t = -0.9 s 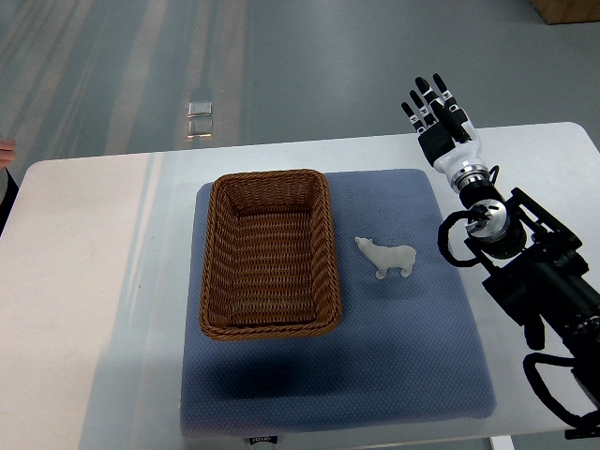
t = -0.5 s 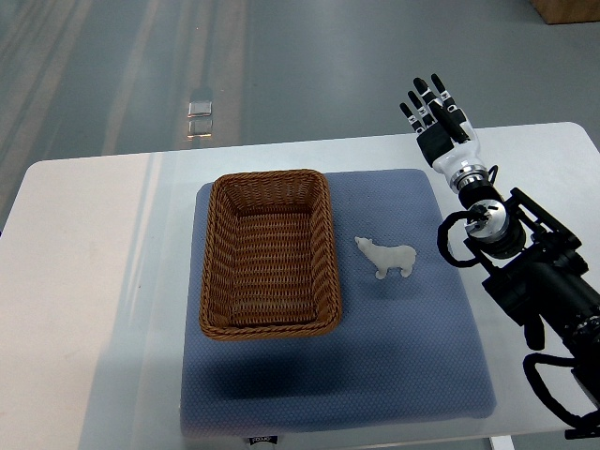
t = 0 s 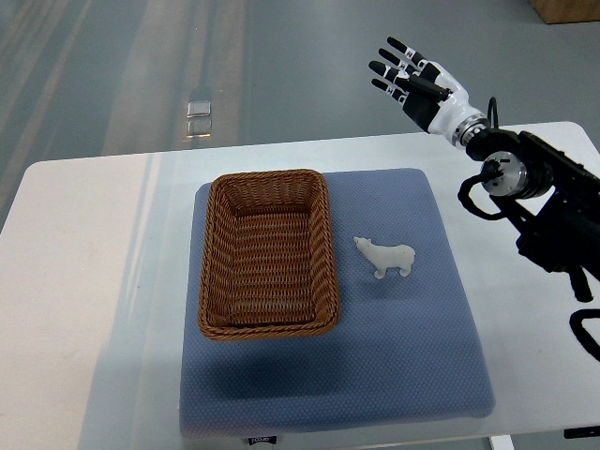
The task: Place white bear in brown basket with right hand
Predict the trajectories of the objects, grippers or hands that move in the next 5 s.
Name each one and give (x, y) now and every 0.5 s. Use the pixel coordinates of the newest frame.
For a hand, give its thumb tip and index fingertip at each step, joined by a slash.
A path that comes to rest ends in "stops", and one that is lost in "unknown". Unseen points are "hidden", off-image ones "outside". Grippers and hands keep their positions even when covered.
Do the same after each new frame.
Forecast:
white toy bear: (386, 257) (386, 257) (386, 257) (386, 257) (386, 257) (386, 257) (386, 257) (393, 233) (425, 85) (296, 117) (257, 191)
black and white robot hand: (397, 82)/(390, 39) (415, 138)/(384, 86) (433, 174)/(388, 123) (400, 225)/(369, 171) (392, 262)/(366, 210) (388, 273)/(365, 226) (390, 276)/(373, 240) (394, 248)/(383, 219) (428, 102)/(415, 65) (301, 134)/(285, 99) (261, 205)/(248, 175)

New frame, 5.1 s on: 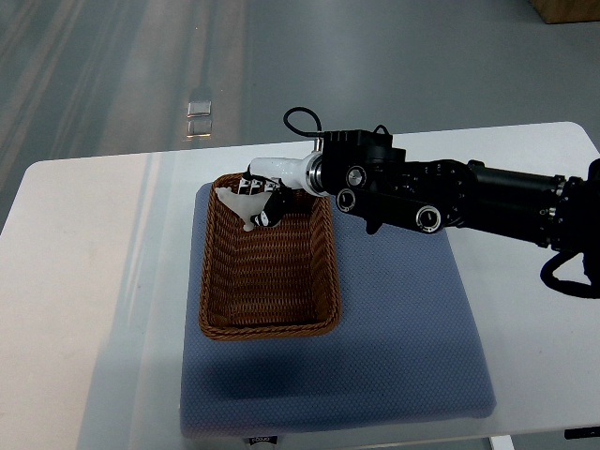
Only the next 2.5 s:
white toy bear: (249, 206) (257, 219) (264, 233) stops
black and white robot hand: (253, 220)/(240, 191) (262, 234)/(245, 199) (271, 248)/(249, 207) (272, 178)/(256, 121) (342, 82)/(359, 47) (426, 83)/(430, 57)

